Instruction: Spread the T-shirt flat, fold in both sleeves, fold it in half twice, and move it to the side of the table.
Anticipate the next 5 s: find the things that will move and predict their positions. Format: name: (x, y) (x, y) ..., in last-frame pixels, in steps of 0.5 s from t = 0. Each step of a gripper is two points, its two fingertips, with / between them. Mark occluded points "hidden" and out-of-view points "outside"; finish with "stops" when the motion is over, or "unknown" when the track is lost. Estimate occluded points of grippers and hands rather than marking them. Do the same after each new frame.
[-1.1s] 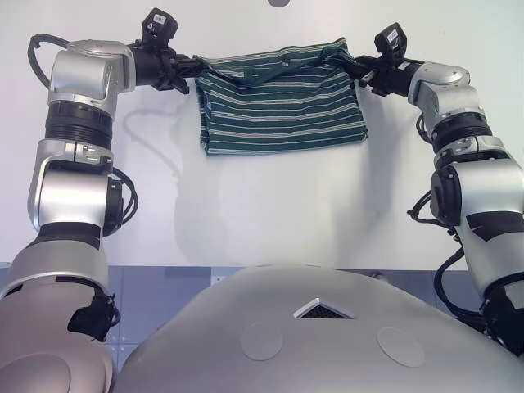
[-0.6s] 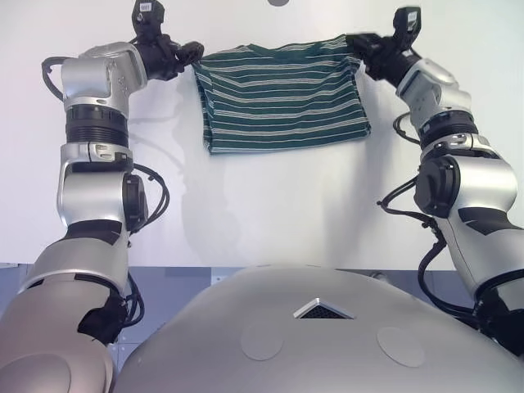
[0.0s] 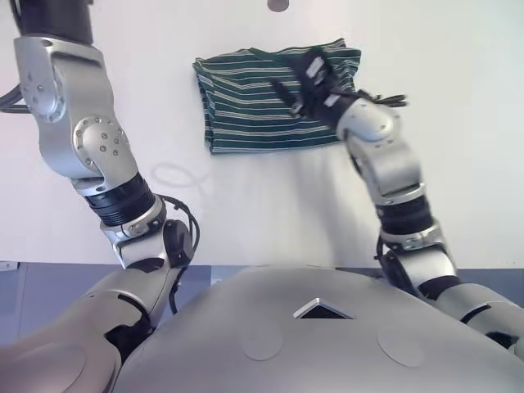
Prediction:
green striped T-shirt: (281, 97) (286, 104) (305, 120) (324, 137) (343, 153) (334, 152) (325, 150) (316, 149) stops
left gripper: outside outside outside outside (295, 133)/(302, 178) (277, 142)/(281, 186) (259, 150)/(259, 195) (241, 158)/(237, 204) (252, 171)/(247, 205) (263, 184)/(256, 207) (268, 190)/(261, 203)
right gripper: (286, 57)/(270, 80) (242, 106)/(241, 134) (290, 86)/(287, 113) (338, 66)/(332, 92) (386, 46)/(378, 70) (383, 96)/(376, 125) (379, 146)/(374, 179) (375, 196)/(373, 233) (363, 201)/(363, 231) (352, 205)/(354, 228) (343, 208)/(347, 223)

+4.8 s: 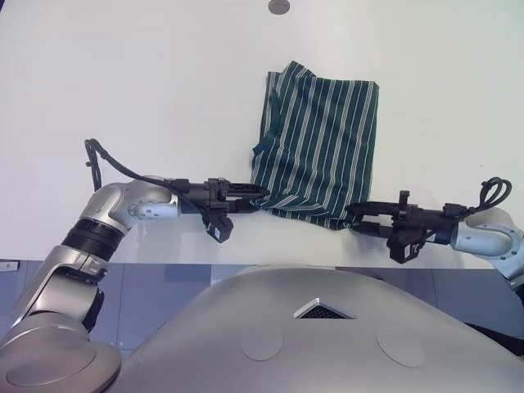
green striped T-shirt: (316, 149) (314, 146) (301, 167) (304, 166) (307, 158) (307, 149) (306, 142) (290, 126) (206, 59) (138, 59) (142, 60)
left gripper: (269, 192)/(261, 208) (267, 188)/(261, 196) (243, 233)/(241, 239) (240, 201)/(237, 209) (262, 129)/(260, 135) (271, 85)/(274, 105) (286, 64)/(293, 96) (301, 101)/(312, 137) (193, 23)/(227, 41) (111, 12)/(158, 6) (199, 17)/(248, 30)
right gripper: (345, 208)/(349, 227) (340, 208)/(344, 216) (352, 227)/(352, 236) (359, 207)/(361, 215) (361, 148)/(361, 156) (383, 108)/(372, 118) (419, 71)/(398, 81) (487, 53)/(461, 47) (477, 44)/(451, 39) (446, 31)/(417, 32) (377, 26)/(347, 37)

